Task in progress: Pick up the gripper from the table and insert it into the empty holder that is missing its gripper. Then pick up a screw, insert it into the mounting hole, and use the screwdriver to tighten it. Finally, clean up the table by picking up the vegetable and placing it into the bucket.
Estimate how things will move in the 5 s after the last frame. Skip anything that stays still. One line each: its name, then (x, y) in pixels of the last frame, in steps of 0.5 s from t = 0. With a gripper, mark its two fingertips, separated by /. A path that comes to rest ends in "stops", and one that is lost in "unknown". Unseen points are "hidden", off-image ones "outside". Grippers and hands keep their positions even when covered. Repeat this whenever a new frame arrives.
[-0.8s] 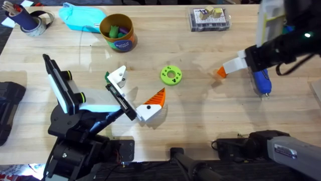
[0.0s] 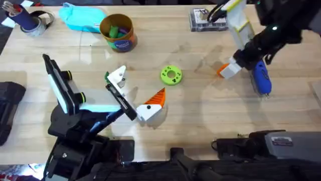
orange gripper finger part: (224, 70) (224, 70) (223, 60) (182, 61) (154, 64) (140, 68) (134, 70) (131, 71) (127, 72) (124, 74) (123, 74)
robot's left gripper: (146, 70)/(165, 89) (146, 70)/(165, 89) (146, 70)/(165, 89) (146, 70)/(165, 89) (146, 70)/(165, 89) (145, 70)/(164, 88) (143, 69)/(163, 87) (142, 68)/(162, 85) (139, 66)/(160, 83) stops
robot's right gripper: (224, 74)/(237, 62) (225, 73)/(231, 67) (226, 61)/(226, 61) (189, 47)/(189, 47) (158, 65)/(158, 65) (144, 68)/(144, 68) (140, 71)/(140, 71) (137, 69)/(137, 69) (130, 71)/(130, 71) (127, 72)/(127, 72) (126, 72)/(126, 72)

